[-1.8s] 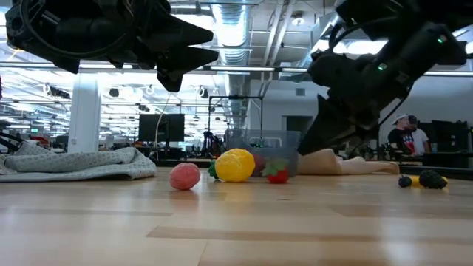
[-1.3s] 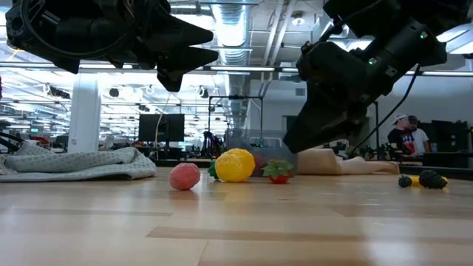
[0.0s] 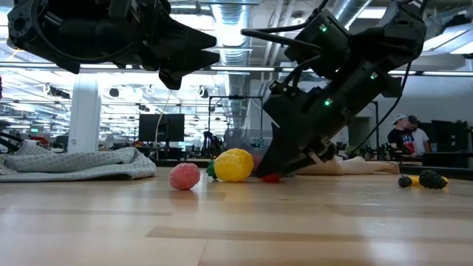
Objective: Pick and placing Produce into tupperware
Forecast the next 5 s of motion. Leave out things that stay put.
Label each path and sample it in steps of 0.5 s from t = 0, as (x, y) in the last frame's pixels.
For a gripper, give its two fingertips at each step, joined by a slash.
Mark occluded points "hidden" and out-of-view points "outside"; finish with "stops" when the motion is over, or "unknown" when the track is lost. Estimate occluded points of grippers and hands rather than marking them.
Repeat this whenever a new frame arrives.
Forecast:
red toy strawberry: (271, 171) (246, 139) (245, 128) (257, 155) (262, 166) stops
yellow toy pineapple: (231, 166) (223, 165) stops
robot's left gripper: (219, 57)/(216, 43) (219, 56)/(216, 43) (219, 59)/(216, 45) (219, 63)/(217, 49) (220, 66)/(219, 53) (216, 82)/(216, 71) (217, 80)/(219, 68) (217, 81)/(219, 69) (216, 83)/(220, 71) (213, 93)/(218, 78) (203, 112)/(212, 98)
robot's right gripper: (259, 175)/(266, 177) (232, 146)/(240, 150) (243, 105)/(251, 108) (249, 130)/(261, 136) (241, 93)/(253, 106) outside/(282, 29) outside outside/(372, 12) (411, 12)/(360, 52) (416, 38)/(365, 73) (416, 38)/(365, 73)

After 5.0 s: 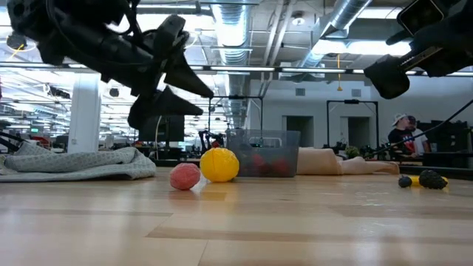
yellow toy pineapple: (220, 165) (220, 165) (222, 165) (225, 165) (228, 165) (227, 165) (225, 165) (233, 154) (252, 128) (272, 102) (267, 124)
robot's left gripper: (203, 112)/(212, 98) (196, 128)/(210, 117) (198, 126)/(221, 106) (201, 140)/(242, 114) (210, 164)/(255, 139) (215, 176)/(261, 155) (214, 178)/(247, 166) (216, 176)/(239, 168) (243, 136)/(264, 129) (267, 111)/(281, 105) (257, 121)/(271, 115)
robot's right gripper: (416, 38)/(365, 73) (416, 38)/(365, 73) (417, 43)/(367, 77) (419, 53)/(368, 86) (419, 69)/(369, 99) (420, 91)/(371, 117) (425, 117)/(375, 138) (431, 143)/(381, 159) (438, 163)/(387, 175) stops

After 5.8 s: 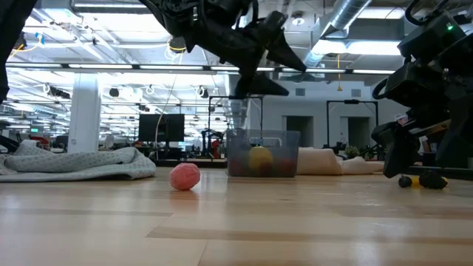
robot's left gripper: (286, 93)/(302, 72) (289, 45)/(296, 19) (275, 5)/outside outside outside outside outside outside outside outside outside
robot's right gripper: (438, 164)/(387, 175) (439, 164)/(387, 175) (416, 133)/(372, 155) (373, 123)/(356, 150) (399, 132)/(395, 148) (421, 112)/(418, 139) (403, 127)/(407, 141) (401, 166)/(402, 171) (407, 187)/(407, 186) (405, 182)/(405, 183) (375, 156)/(375, 156)

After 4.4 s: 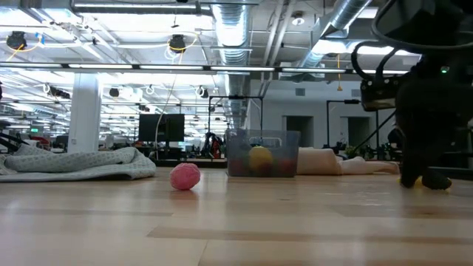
small dark berry: (406, 182) (412, 183) (403, 182) (403, 182) (402, 182) (385, 173) (343, 150) (302, 126) (277, 112) hidden hidden
robot's right gripper: (406, 183)/(406, 183) (382, 162)/(382, 162) (388, 161)/(388, 163) (406, 185)/(405, 183) (405, 188)/(403, 187) (387, 184)/(386, 183) (328, 140)/(329, 140) (274, 111)/(277, 112) (274, 113)/(279, 116) (313, 87)/(317, 94) (387, 91)/(389, 98)

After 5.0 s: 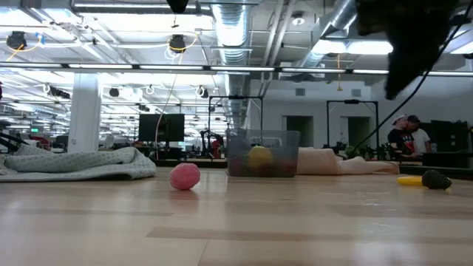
large dark bumpy fruit: (436, 180) (436, 180) (436, 180) (436, 180) (427, 179) (376, 155) (297, 112) (280, 147) (278, 158) stops
robot's left gripper: outside outside outside outside outside outside outside outside outside (224, 3)/outside outside
robot's right gripper: (387, 91)/(389, 98) (428, 136)/(430, 141) (435, 159)/(439, 163) (440, 190)/(442, 187) (431, 187)/(433, 186) (370, 162)/(374, 164) (290, 113)/(295, 115) (270, 99)/(274, 106) (335, 116)/(337, 123) (411, 142)/(405, 146) (441, 173)/(433, 172)

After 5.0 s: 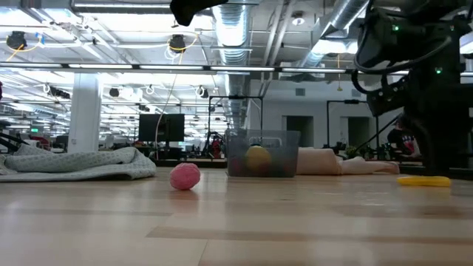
long yellow toy produce: (424, 181) (424, 181) (398, 174) (329, 130) (273, 119) hidden hidden hidden hidden hidden hidden
robot's left gripper: outside outside outside (226, 2)/outside (226, 2)/outside (219, 23)/outside (219, 24)/outside (208, 43)/(206, 14) (204, 117)/(194, 102) (203, 158)/(187, 151) (199, 178)/(186, 178)
robot's right gripper: (441, 173)/(433, 172) (430, 185)/(424, 184) (404, 179)/(404, 179) (325, 133)/(325, 134) (269, 120)/(270, 122) (255, 108)/(261, 117) (290, 18)/(284, 40) outside/(356, 1) outside outside outside

